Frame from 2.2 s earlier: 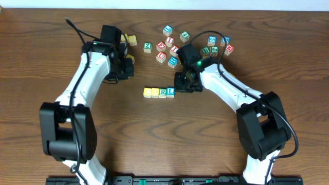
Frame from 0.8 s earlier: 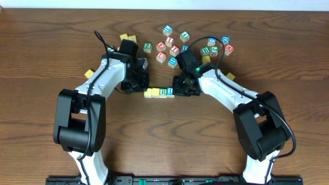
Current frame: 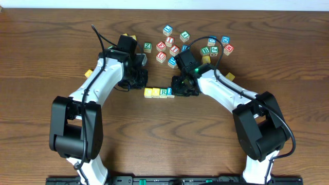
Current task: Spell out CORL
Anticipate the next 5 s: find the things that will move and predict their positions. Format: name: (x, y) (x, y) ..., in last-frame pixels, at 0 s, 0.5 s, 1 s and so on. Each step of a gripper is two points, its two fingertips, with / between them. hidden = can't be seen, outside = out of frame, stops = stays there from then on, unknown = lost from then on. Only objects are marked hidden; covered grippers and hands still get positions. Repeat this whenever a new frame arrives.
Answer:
robot's left gripper: (142, 85)/(143, 86) (140, 87)/(141, 87) (144, 93)/(145, 93) stops
robot's right gripper: (176, 91)/(176, 91) (176, 91)/(176, 91) (177, 92)/(177, 92) (177, 92)/(177, 92) (181, 92)/(181, 92) (177, 80)/(177, 80) (174, 82)/(174, 82) (173, 84)/(173, 84) (172, 84)/(172, 84) stops

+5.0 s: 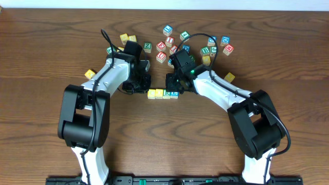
robot's left gripper: (145, 91)/(146, 91) (145, 91)/(146, 91) (145, 90)/(146, 90) (106, 54)/(115, 53) (65, 46)/(93, 40) (65, 46)/(93, 40) (65, 47)/(93, 40) (65, 47)/(93, 40) (65, 47)/(93, 40) (65, 47)/(93, 40) (62, 50)/(91, 43)
robot's right gripper: (170, 86)/(170, 86) (170, 86)/(170, 86) (169, 85)/(169, 85) (193, 50)/(201, 51) (233, 48)/(262, 54) (237, 49)/(267, 57) (247, 71)/(280, 73) (239, 100)/(267, 100) (234, 105)/(261, 105) stops

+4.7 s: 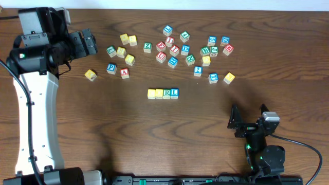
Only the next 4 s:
robot's left gripper: (65, 47)/(93, 40) (58, 56)/(90, 51) (75, 104)/(104, 101) (76, 106)/(105, 104) stops

